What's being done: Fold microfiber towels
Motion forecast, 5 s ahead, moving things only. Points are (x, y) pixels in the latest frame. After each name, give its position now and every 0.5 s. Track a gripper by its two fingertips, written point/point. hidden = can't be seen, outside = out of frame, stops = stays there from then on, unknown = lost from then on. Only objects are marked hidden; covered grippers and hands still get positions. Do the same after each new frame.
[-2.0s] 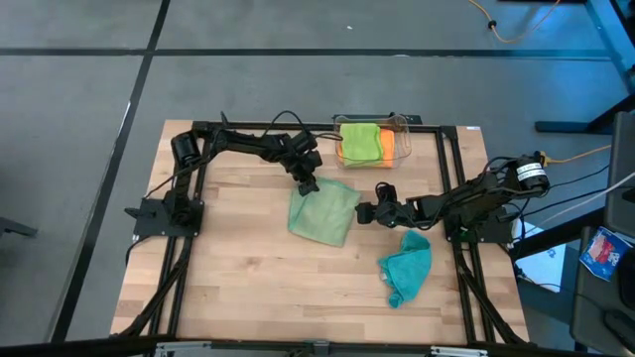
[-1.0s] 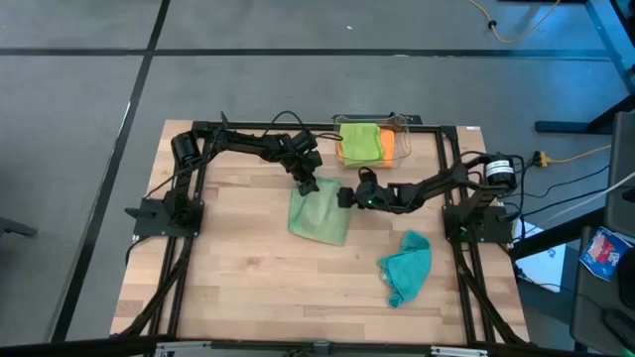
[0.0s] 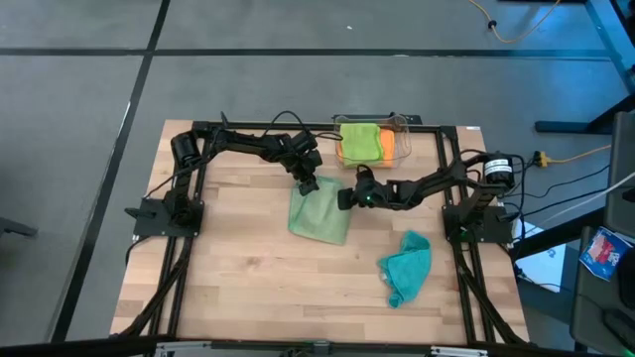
robot's left gripper: (316, 183)/(318, 189) (316, 183)/(318, 189) (316, 183)/(318, 189) (316, 183)/(318, 189) (316, 183)/(318, 189) (316, 183)/(318, 189) (316, 183)/(318, 190) (315, 183)/(316, 189) (318, 181)/(319, 181) (321, 182)/(321, 182) (306, 183)/(306, 183)
robot's right gripper: (340, 195)/(347, 194) (342, 197)/(349, 195) (345, 202)/(352, 200) (360, 201)/(369, 203) (354, 199)/(363, 200) (349, 197)/(357, 198) (352, 197)/(356, 198) (352, 193)/(352, 193) (350, 194)/(350, 194) (342, 192)/(342, 192) (336, 190)/(336, 190)

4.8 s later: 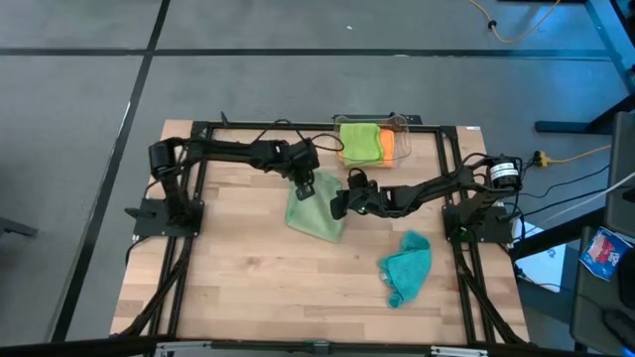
robot's left gripper: (310, 178)/(310, 178) (300, 192)/(300, 192) (292, 202)/(292, 202) (290, 225)/(290, 225) (288, 232)/(288, 232) (291, 202)/(291, 202) (294, 183)/(295, 185) (292, 177)/(294, 182) (269, 185)/(270, 190) (259, 194)/(260, 200) (259, 196)/(259, 202)
robot's right gripper: (338, 192)/(338, 192) (329, 191)/(329, 191) (326, 204)/(326, 203) (321, 222)/(321, 222) (322, 228)/(322, 228) (325, 204)/(326, 204) (331, 192)/(331, 192) (332, 187)/(338, 183) (330, 198)/(337, 192) (330, 238)/(332, 228) (313, 249)/(312, 239)

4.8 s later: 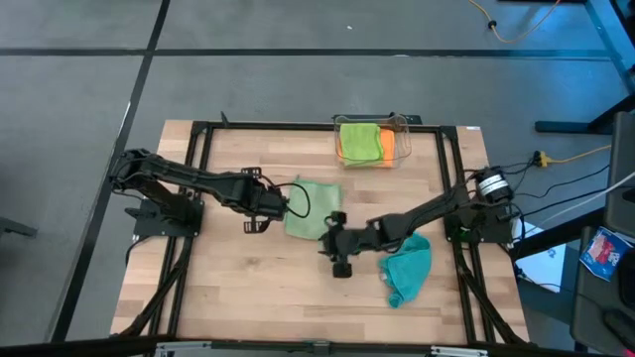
pale green towel: (314, 209) (314, 209) (314, 209) (314, 209) (314, 209) (314, 209) (317, 206) (321, 204) (321, 200) (319, 195) (335, 177)
robot's left gripper: (259, 196)/(260, 202) (258, 197)/(258, 202) (254, 196)/(254, 202) (239, 192)/(239, 198) (232, 171)/(235, 176) (225, 163)/(228, 168) (226, 163)/(229, 169) (226, 168)/(229, 174) (229, 174)/(232, 179) stops
robot's right gripper: (320, 251)/(319, 240) (306, 249)/(307, 238) (297, 253)/(298, 239) (297, 252)/(300, 235) (307, 249)/(308, 232) (311, 240)/(312, 225) (323, 227)/(324, 213) (322, 226)/(321, 212) (320, 219)/(322, 205) (319, 213)/(323, 199) (315, 202)/(317, 197)

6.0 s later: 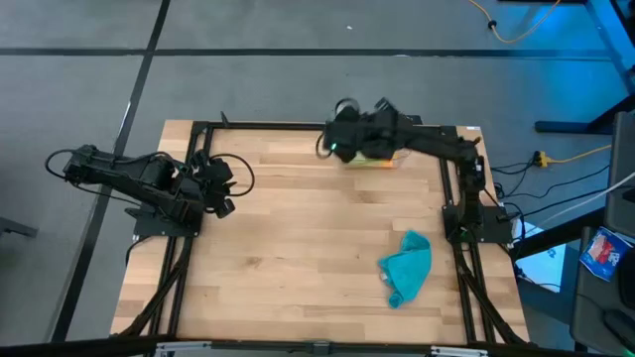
pale green towel: (367, 139) (375, 137) (382, 136) (365, 141) stops
robot's right gripper: (358, 124)/(359, 123) (389, 104)/(390, 103) (380, 114)/(381, 114) (349, 132)/(353, 130) (337, 142)/(346, 138) (336, 137)/(344, 132) (336, 145)/(345, 138) (338, 147)/(347, 140) (341, 149)/(348, 143) (343, 145)/(344, 144) (358, 140)/(359, 140)

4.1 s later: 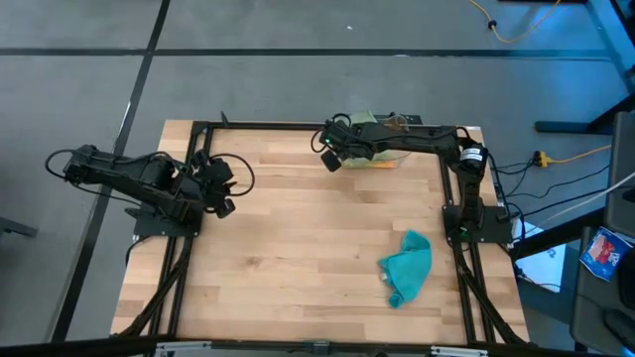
pale green towel: (361, 140) (362, 140) (364, 140) (372, 138) (385, 136) (399, 133) (378, 138) (367, 141) stops
robot's right gripper: (342, 148)/(347, 144) (346, 143)/(346, 142) (360, 139)/(360, 139) (374, 137)/(375, 137) (386, 131)/(387, 131) (415, 107)/(415, 106) (369, 125)/(369, 125) (339, 140)/(346, 136) (350, 130)/(358, 126) (342, 148)/(349, 144) (359, 142)/(367, 137)

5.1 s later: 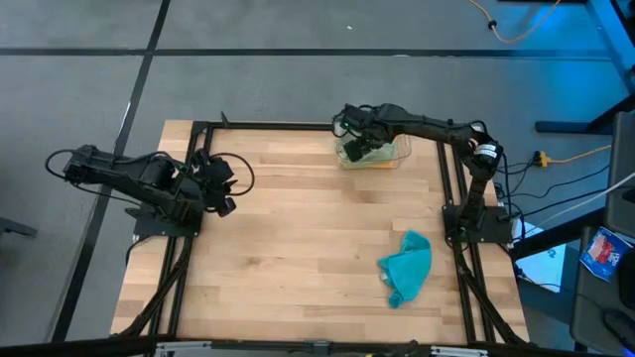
teal towel: (406, 268) (406, 268) (406, 268) (406, 268) (406, 268) (406, 268) (406, 268) (406, 268) (406, 267) (381, 248) (337, 236)
robot's left gripper: (234, 175)/(237, 180) (234, 175)/(237, 180) (234, 175)/(237, 181) (234, 175)/(237, 181) (234, 175)/(237, 181) (234, 175)/(237, 181) (233, 168)/(236, 173) (233, 168)/(236, 173) (233, 168)/(236, 173) (232, 163)/(236, 168) (233, 161)/(237, 166)
robot's right gripper: (366, 146)/(374, 141) (376, 162)/(384, 157) (368, 153)/(375, 147) (363, 189)/(370, 183) (361, 179)/(369, 175) (377, 233)/(383, 224) (386, 271)/(394, 264) (386, 271)/(394, 265) (394, 267)/(396, 266) (373, 231)/(373, 231) (332, 210)/(332, 210)

